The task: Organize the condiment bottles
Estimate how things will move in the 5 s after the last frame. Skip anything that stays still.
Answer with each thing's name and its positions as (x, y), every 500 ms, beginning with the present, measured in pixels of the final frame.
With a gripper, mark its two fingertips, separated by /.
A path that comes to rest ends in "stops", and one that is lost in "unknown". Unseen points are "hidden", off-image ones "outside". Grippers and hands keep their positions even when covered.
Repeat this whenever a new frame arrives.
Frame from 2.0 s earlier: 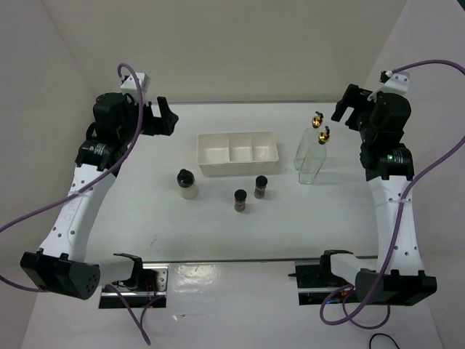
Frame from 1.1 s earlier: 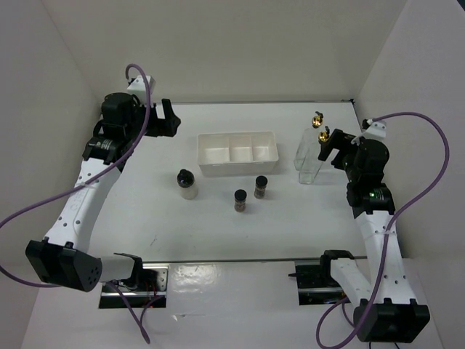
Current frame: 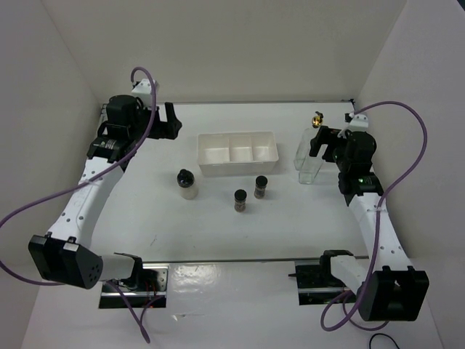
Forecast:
glass bottle with gold spout: (313, 159) (313, 159) (313, 160) (312, 160) (309, 157) (305, 154) (293, 140) (277, 128) (270, 125) (266, 128) (263, 131)
robot's right gripper: (312, 140)/(337, 144) (311, 139)/(335, 143) (313, 141)/(327, 143) (316, 139)/(326, 140) (309, 145)/(319, 145) (308, 131)/(319, 131) (295, 116)/(305, 115) (276, 104)/(285, 103) (268, 101)/(277, 100) (262, 104)/(272, 103) (261, 106)/(270, 106)

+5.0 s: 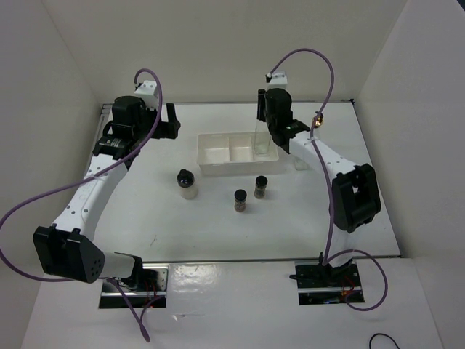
robot's right gripper: (261, 105)/(270, 105) (261, 109)/(270, 109) (255, 109)/(274, 109) (253, 109)/(277, 109) (268, 85)/(297, 88) (298, 100)/(326, 108) (310, 118)/(336, 130) (310, 124)/(335, 134) (307, 125)/(332, 133) (305, 123)/(330, 130) (311, 122)/(324, 126)

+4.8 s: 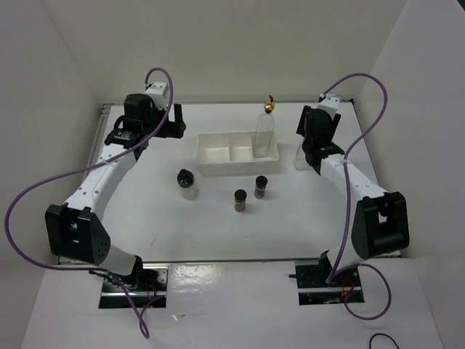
glass bottle with gold spout: (307, 145) (307, 145) (308, 145) (305, 128) (293, 129) (281, 130) (271, 131) (267, 132) (267, 135) (267, 139) (267, 142)
robot's right gripper: (308, 122)/(327, 127) (312, 122)/(321, 124) (313, 121)/(322, 123) (310, 101)/(320, 103) (296, 98)/(307, 99) (279, 99)/(289, 100) (274, 98)/(284, 100) (264, 103)/(274, 104) (272, 104)/(281, 107) (273, 114)/(282, 117) (272, 121)/(281, 124)

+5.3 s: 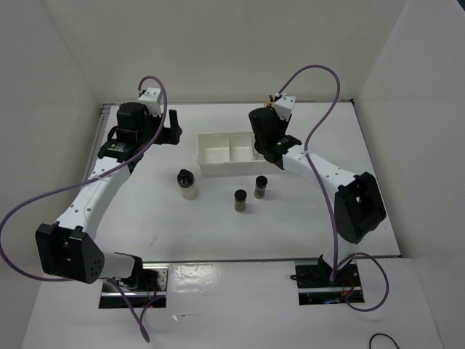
small black-capped spice jar: (260, 187) (260, 187) (260, 187) (260, 187) (260, 187) (260, 187) (259, 185) (252, 170) (243, 154) (236, 135) (235, 133)
robot's left gripper: (156, 127)/(181, 130) (155, 126)/(179, 129) (154, 127)/(179, 130) (161, 128)/(185, 132) (175, 128)/(197, 135) (176, 129)/(197, 137) (174, 129)/(196, 136) (173, 129)/(195, 136) (166, 133)/(190, 137) (162, 137)/(187, 139) (160, 142)/(184, 143)
robot's right gripper: (272, 122)/(280, 125) (267, 121)/(285, 128) (265, 117)/(289, 125) (279, 114)/(306, 124) (257, 168)/(281, 175) (253, 178)/(276, 185) (257, 181)/(269, 184) (252, 177)/(263, 179) (243, 154)/(255, 155) (225, 118)/(238, 118) (227, 132)/(238, 130)

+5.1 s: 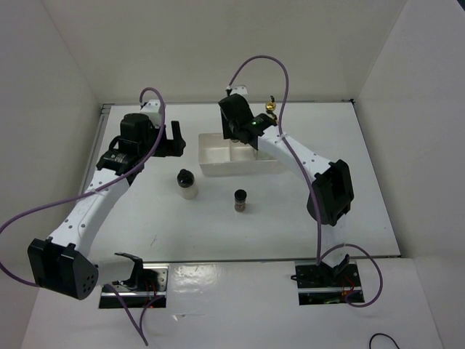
small black-capped spice jar: (235, 133) (241, 136) (240, 141) stops
white bottle with black cap: (187, 185) (187, 185) (187, 185) (187, 185) (187, 185) (187, 185) (187, 185) (187, 185) (188, 185) (192, 166) (200, 149)
robot's left gripper: (160, 142)/(184, 143) (160, 143)/(184, 144) (160, 144)/(185, 146) (166, 146)/(189, 148) (169, 160)/(191, 163) (171, 165)/(192, 168) (176, 168)/(195, 171) (178, 170)/(191, 173) (183, 172)/(189, 173) (184, 161)/(191, 162) (191, 133)/(198, 134)
robot's right gripper: (229, 131)/(241, 129) (236, 135)/(247, 134) (235, 141)/(245, 140) (235, 142)/(246, 141) (228, 135)/(248, 134) (223, 119)/(245, 119) (230, 82)/(256, 84) (257, 61)/(287, 67) (263, 97)/(292, 101) (237, 150)/(262, 147) (235, 175)/(258, 170)

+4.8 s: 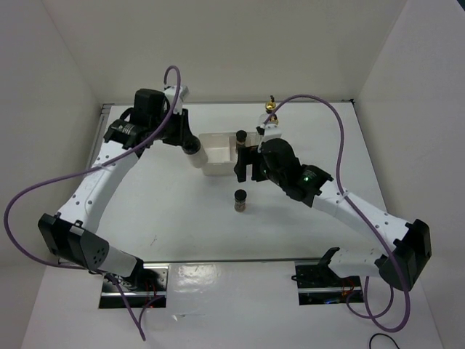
small black-capped spice jar: (240, 201) (240, 201) (240, 201) (240, 201) (240, 201) (240, 201) (239, 198) (228, 170) (239, 152) (243, 142) (240, 149)
white bottle with black cap: (195, 151) (207, 146) (214, 142) stops
robot's left gripper: (187, 137)/(194, 138) (201, 131)/(207, 132) (210, 129)/(216, 130) (212, 132)/(218, 134) (213, 131)/(219, 133) (206, 130)/(228, 135) (201, 114)/(224, 117) (166, 106)/(190, 103) (144, 119)/(167, 112) (144, 129)/(166, 122) (145, 132)/(167, 124)
robot's right gripper: (235, 168)/(259, 164) (230, 183)/(252, 175) (228, 188)/(250, 179) (227, 191)/(248, 182) (228, 193)/(247, 185) (230, 196)/(247, 189) (232, 196)/(242, 192) (221, 168)/(232, 163) (229, 144)/(241, 141) (233, 129)/(245, 127) (233, 143)/(244, 141)

